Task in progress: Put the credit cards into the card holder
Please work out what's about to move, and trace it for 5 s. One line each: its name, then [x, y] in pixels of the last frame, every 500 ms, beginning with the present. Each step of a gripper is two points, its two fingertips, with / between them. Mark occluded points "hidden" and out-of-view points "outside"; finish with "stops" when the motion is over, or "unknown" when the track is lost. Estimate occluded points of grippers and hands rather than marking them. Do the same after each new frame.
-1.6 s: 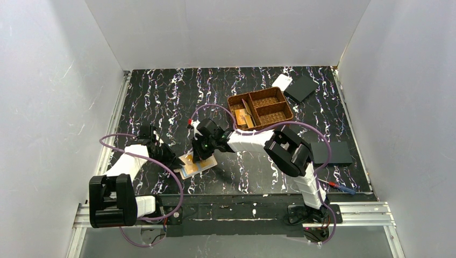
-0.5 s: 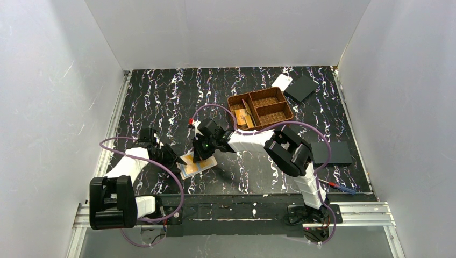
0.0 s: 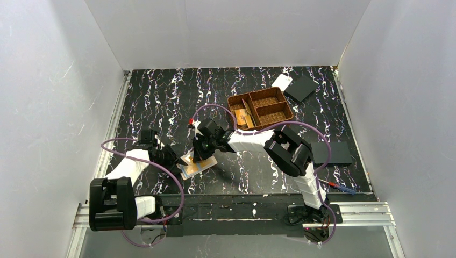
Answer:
orange credit card: [193, 164] [194, 163] [194, 163] [195, 162] [195, 162] [195, 162] [197, 162] [200, 161] [203, 159] stops
robot's left gripper: [182, 170]/[187, 165] [183, 171]/[188, 165] [186, 173]/[191, 167] [185, 174]/[191, 167] [186, 174]/[192, 168] [188, 173]/[193, 167] [190, 166]/[195, 160] [193, 165]/[198, 159] [196, 160]/[202, 155] stops
robot's right gripper: [194, 162]/[194, 162] [194, 162]/[194, 162] [194, 162]/[194, 162] [194, 162]/[194, 162] [194, 162]/[194, 162] [194, 162]/[194, 162] [194, 163]/[194, 163] [201, 157]/[203, 157] [207, 164]/[212, 162] [202, 158]/[205, 155] [202, 161]/[204, 160]

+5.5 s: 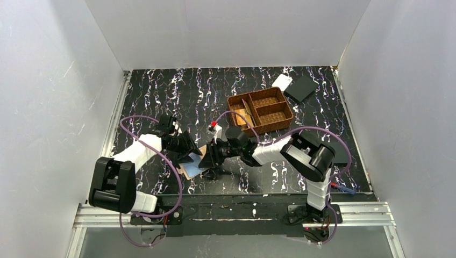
robot's left gripper: [194, 160]/[202, 154] [192, 161]/[201, 154] [185, 149]/[195, 141] [192, 143]/[201, 134] [194, 153]/[203, 144] [196, 157]/[205, 148] [194, 154]/[204, 147] [197, 154]/[206, 146] stops
robot's right gripper: [198, 166]/[202, 163] [199, 166]/[202, 163] [199, 165]/[202, 162] [199, 164]/[201, 162] [198, 164]/[202, 161] [219, 149]/[226, 145] [226, 124]/[233, 121] [239, 102]/[242, 101] [244, 113]/[248, 111] [246, 107]/[248, 106] [239, 113]/[245, 109]

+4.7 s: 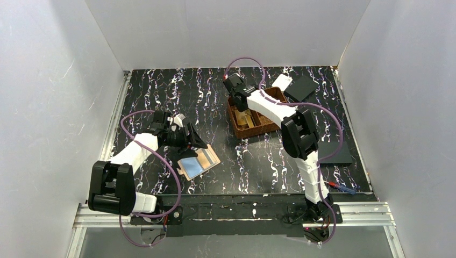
orange credit card: [245, 117] [245, 117] [245, 117] [245, 117] [245, 117] [245, 117] [245, 117] [245, 115] [251, 108] [250, 104] [248, 99]
orange credit card: [247, 115] [247, 115] [247, 115] [247, 115] [247, 115] [247, 115] [247, 115] [246, 114] [251, 108] [250, 104] [248, 99]
robot's left gripper: [198, 154]/[207, 147] [199, 154]/[208, 146] [199, 154]/[208, 146] [199, 154]/[208, 146] [199, 154]/[208, 146] [199, 154]/[208, 146] [199, 154]/[208, 146] [200, 154]/[208, 146] [203, 137]/[211, 129] [223, 118]/[230, 110] [236, 112]/[241, 104]
robot's right gripper: [246, 108]/[248, 107] [239, 114]/[244, 110] [245, 118]/[247, 117] [247, 117]/[247, 117] [246, 118]/[248, 117] [241, 116]/[245, 114] [244, 117]/[246, 116] [248, 119]/[250, 118] [248, 111]/[248, 111] [259, 97]/[259, 97] [250, 95]/[250, 95]

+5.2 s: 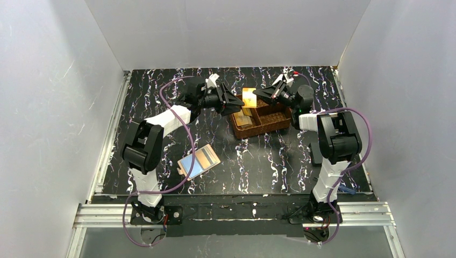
orange credit card: [249, 98] [250, 97] [250, 97] [251, 97] [252, 96] [251, 98] [247, 99] [240, 102] [232, 100] [219, 106] [198, 132]
orange credit card: [249, 98] [250, 97] [250, 97] [251, 97] [252, 96] [251, 99] [250, 102] [248, 108] [247, 107] [248, 105] [246, 109]
robot's left gripper: [241, 109]/[244, 104] [242, 111]/[246, 105] [242, 113]/[246, 107] [241, 114]/[246, 108] [245, 108]/[248, 102] [247, 103]/[247, 102] [242, 100]/[242, 100] [237, 105]/[237, 105] [228, 101]/[228, 100] [209, 106]/[209, 106] [189, 143]/[190, 143]
robot's right gripper: [253, 91]/[253, 91] [254, 90]/[254, 90] [255, 91]/[255, 91] [255, 90]/[255, 90] [256, 92]/[256, 92] [255, 94]/[255, 94] [248, 93]/[248, 95] [246, 102]/[247, 103] [246, 99]/[246, 99] [239, 95]/[239, 95] [243, 98]/[243, 98]

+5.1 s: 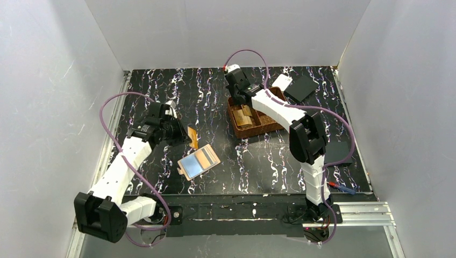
orange credit card: [193, 138] [192, 149] [192, 158] [191, 162] [193, 162] [195, 162] [197, 163] stops
robot's left gripper: [191, 140]/[191, 140] [188, 156]/[188, 155] [189, 160]/[189, 159] [190, 165]/[191, 165] [191, 165]/[192, 164] [193, 165]/[194, 165] [195, 165]/[195, 165] stops
robot's right gripper: [241, 99]/[241, 99] [245, 101]/[245, 101] [235, 106]/[241, 102] [204, 147]/[205, 146] [209, 154]/[209, 154] [211, 151]/[211, 151] stops

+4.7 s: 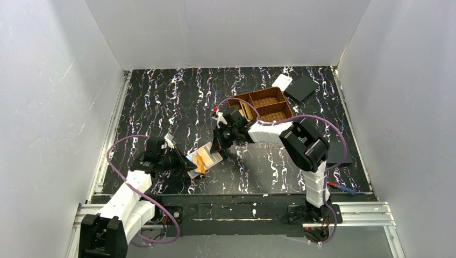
orange credit card: [199, 164] [199, 166] [199, 167] [201, 165] [200, 161] [200, 159] [201, 159] [202, 158] [203, 158] stops
robot's left gripper: [196, 166]/[197, 166] [196, 168]/[197, 167] [197, 169]/[197, 169] [197, 168]/[198, 167] [196, 164]/[196, 164] [195, 163]/[196, 163] [196, 162]/[197, 162] [199, 163]/[200, 162] [197, 163]/[201, 158] [199, 161]/[203, 156] [203, 158]/[207, 154]

